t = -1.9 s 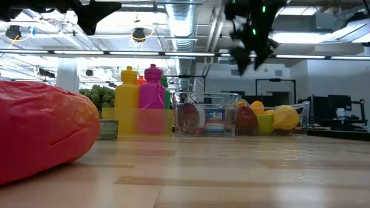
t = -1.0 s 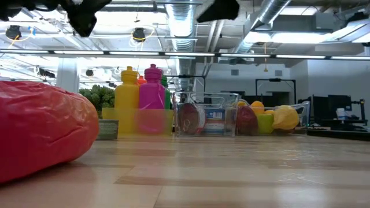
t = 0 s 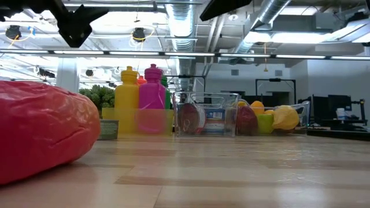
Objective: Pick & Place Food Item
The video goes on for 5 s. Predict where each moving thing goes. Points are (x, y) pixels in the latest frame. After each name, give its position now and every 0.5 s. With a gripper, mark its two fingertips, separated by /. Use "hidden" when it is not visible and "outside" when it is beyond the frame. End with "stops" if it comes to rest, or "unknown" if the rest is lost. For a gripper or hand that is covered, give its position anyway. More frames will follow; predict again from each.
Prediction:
red-orange mango: (39, 129) (39, 129) (39, 129) (39, 129) (39, 129) (39, 129) (39, 129) (41, 129) (45, 129) (55, 116) (104, 68)
robot's left gripper: (107, 10)/outside (108, 5)/outside (112, 15)/outside outside outside (117, 3)/outside (62, 68)/(103, 38) (51, 100)/(98, 73) (30, 138)/(87, 110) (16, 152)/(68, 124) (71, 122)/(103, 90)
robot's right gripper: (201, 14)/(200, 14) (229, 8)/(229, 9) (251, 8)/(251, 9) (266, 10)/(266, 10) (270, 14)/(269, 15) stops

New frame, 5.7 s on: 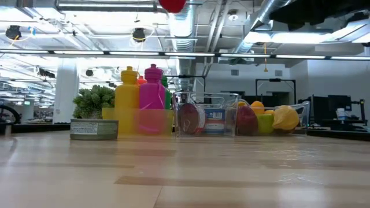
red-orange mango: (172, 2) (180, 5) (188, 8) (192, 12) (191, 18) (189, 22) (188, 23) (188, 23) (188, 25) (194, 23) (218, 36)
robot's left gripper: outside outside outside (193, 11)/outside (192, 20)/(194, 5) (192, 22)/(194, 7) (191, 25)/(193, 10) (191, 25)/(193, 9) (191, 35)/(194, 16) (191, 34)/(194, 6) outside
robot's right gripper: (268, 10)/(268, 11) (267, 4)/(266, 4) outside outside outside outside/(187, 6) outside/(177, 3) outside/(177, 3) outside/(177, 5) outside/(178, 5) (201, 19)/(209, 22)

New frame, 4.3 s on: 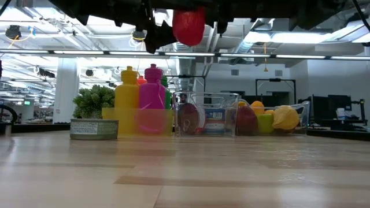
red-orange mango: (188, 23) (201, 23) (243, 57) (258, 75) (273, 93) (277, 103) (274, 106) stops
robot's left gripper: (191, 34)/(195, 10) (184, 10)/outside outside outside outside outside outside outside outside outside (138, 38)/(138, 38)
robot's right gripper: outside/(177, 3) outside/(188, 6) (225, 46)/(235, 45) (246, 72)/(256, 68) (248, 74)/(259, 69) (237, 68)/(248, 63) (221, 49)/(230, 46) (215, 33)/(215, 33) (205, 4)/(205, 4) outside outside

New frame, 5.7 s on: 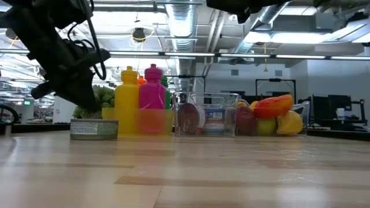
flat can with green label: (94, 129) (94, 129) (95, 129) (97, 129) (96, 129) (95, 130) (97, 130) (100, 131) stops
robot's left gripper: (98, 110)/(98, 110) (86, 112)/(86, 112) (75, 116)/(81, 114) (70, 130)/(85, 124) (73, 129)/(79, 126) (76, 127)/(77, 127) (83, 125)/(83, 125) (89, 124)/(90, 123) (88, 125)/(93, 120) (90, 123)/(93, 120) (90, 124)/(91, 123)
robot's right gripper: outside (205, 1)/(205, 1) (205, 1)/(205, 1) (206, 3)/(206, 3) stops

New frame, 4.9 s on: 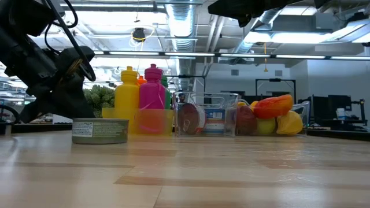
flat can with green label: (100, 131) (104, 131) (108, 132) (108, 132) (109, 132) (103, 126) (97, 121) (93, 116) (97, 116) stops
robot's left gripper: (90, 124)/(91, 123) (100, 114)/(100, 113) (101, 112)/(101, 112) (96, 115)/(96, 115) (92, 124)/(92, 124) (92, 126)/(92, 126) (87, 132)/(87, 132) (92, 125)/(92, 125) (121, 44)/(121, 44) (117, 69)/(114, 66) (108, 90)/(95, 87)

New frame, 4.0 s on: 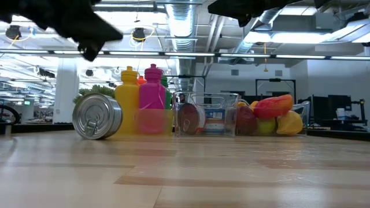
flat can with green label: (97, 116) (98, 116) (98, 117) (107, 106) (122, 89) (136, 71) (159, 48) (184, 34) (198, 65) (213, 97) (205, 119)
robot's left gripper: (121, 44)/(121, 44) (117, 69)/(114, 66) (108, 90)/(95, 87) (107, 114)/(96, 115) (109, 124)/(101, 127) (120, 114)/(118, 113) (166, 46)/(167, 40) (192, 38)/(195, 33) (213, 74)/(220, 72) (210, 83)/(218, 80) (213, 66)/(220, 62)
robot's right gripper: (206, 4)/(206, 4) (206, 4)/(206, 4) (206, 4)/(206, 4) (206, 4)/(206, 4) (206, 4)/(206, 4) (206, 4)/(206, 4) outside outside outside stops

